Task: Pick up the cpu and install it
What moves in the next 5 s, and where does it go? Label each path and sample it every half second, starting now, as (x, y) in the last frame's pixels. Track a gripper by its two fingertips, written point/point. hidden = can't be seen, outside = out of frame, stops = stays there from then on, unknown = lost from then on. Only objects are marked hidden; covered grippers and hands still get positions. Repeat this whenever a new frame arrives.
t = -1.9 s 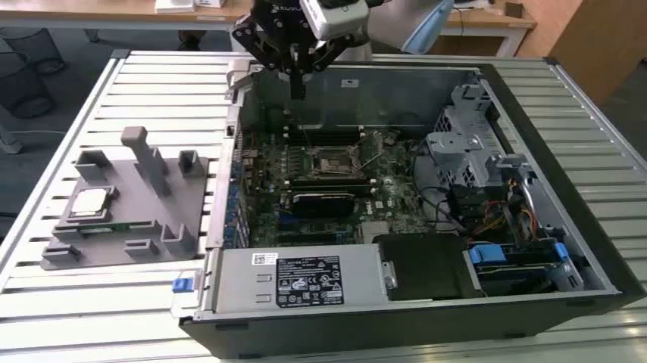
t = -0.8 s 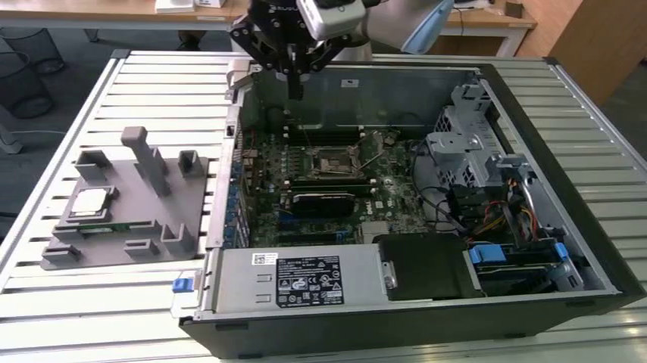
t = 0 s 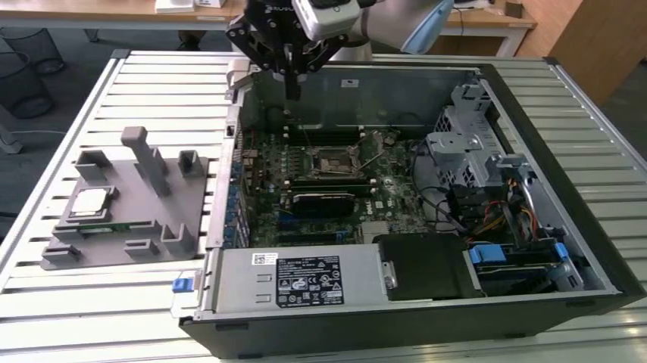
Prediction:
gripper: (292, 103)/(292, 103) (291, 103)/(291, 103) (290, 104)/(290, 104) (289, 104)/(288, 104) (288, 104)/(288, 104) (287, 104)/(287, 104) (286, 104)/(285, 104) (284, 105)/(284, 105) (282, 105)/(282, 105) (279, 105)/(279, 105) (276, 106)/(275, 105)

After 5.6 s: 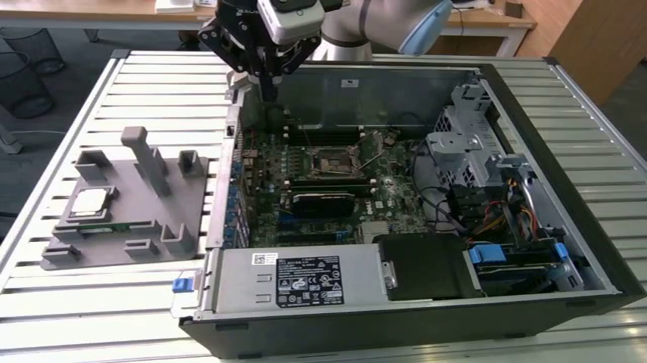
gripper: (269, 105)/(269, 105) (263, 105)/(263, 105) (259, 105)/(259, 105) (254, 106)/(254, 105) (250, 106)/(249, 106) (246, 106)/(245, 106) (241, 106)/(241, 106) (237, 106)/(237, 106) (232, 107)/(232, 107) (228, 107)/(227, 107) (223, 107)/(222, 107)

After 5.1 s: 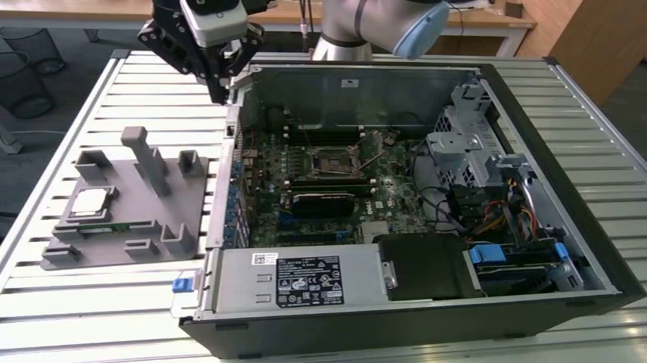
gripper: (222, 107)/(221, 107) (217, 108)/(216, 108) (210, 108)/(210, 108) (205, 108)/(205, 108) (201, 109)/(201, 109) (197, 109)/(197, 109) (193, 109)/(192, 109) (189, 109)/(188, 109) (184, 110)/(183, 110) (179, 110)/(178, 110) (174, 110)/(174, 110)

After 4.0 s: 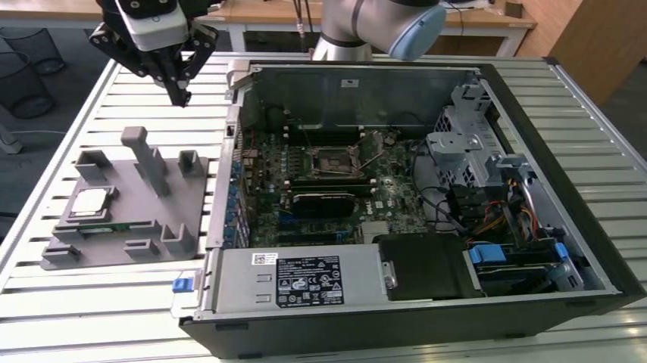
gripper: (184, 110)/(183, 110) (179, 110)/(178, 110) (174, 110)/(174, 110) (169, 111)/(169, 110) (164, 111)/(164, 111) (160, 111)/(159, 111) (155, 111)/(154, 111) (149, 112)/(149, 112) (144, 112)/(144, 112) (139, 112)/(139, 112) (134, 113)/(134, 112)

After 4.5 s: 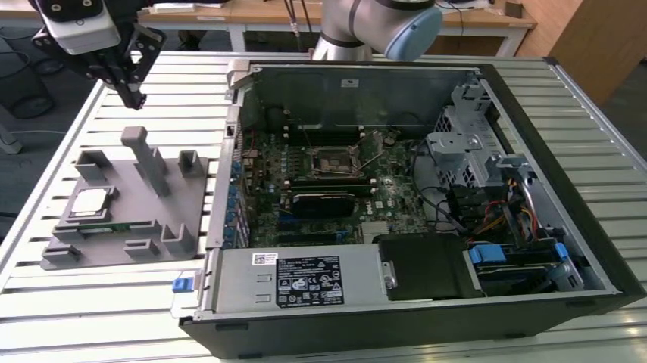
gripper: (139, 112)/(139, 112) (134, 113)/(134, 112) (129, 113)/(128, 113) (124, 113)/(123, 113) (118, 113)/(118, 113) (113, 114)/(112, 114) (107, 114)/(107, 114) (102, 114)/(101, 114) (93, 115)/(93, 115) (85, 115)/(84, 115) (78, 115)/(77, 115)

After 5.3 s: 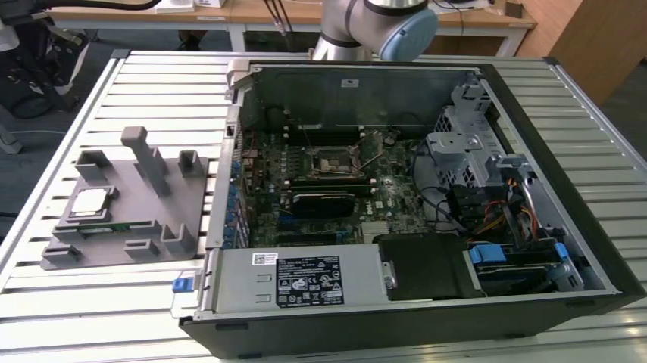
gripper: (74, 115)/(74, 115) (68, 115)/(67, 115) (62, 116)/(61, 116) (56, 116)/(55, 116) (49, 116)/(49, 116) (40, 116)/(40, 116) (35, 117)/(35, 117) (35, 118)/(34, 118) stops

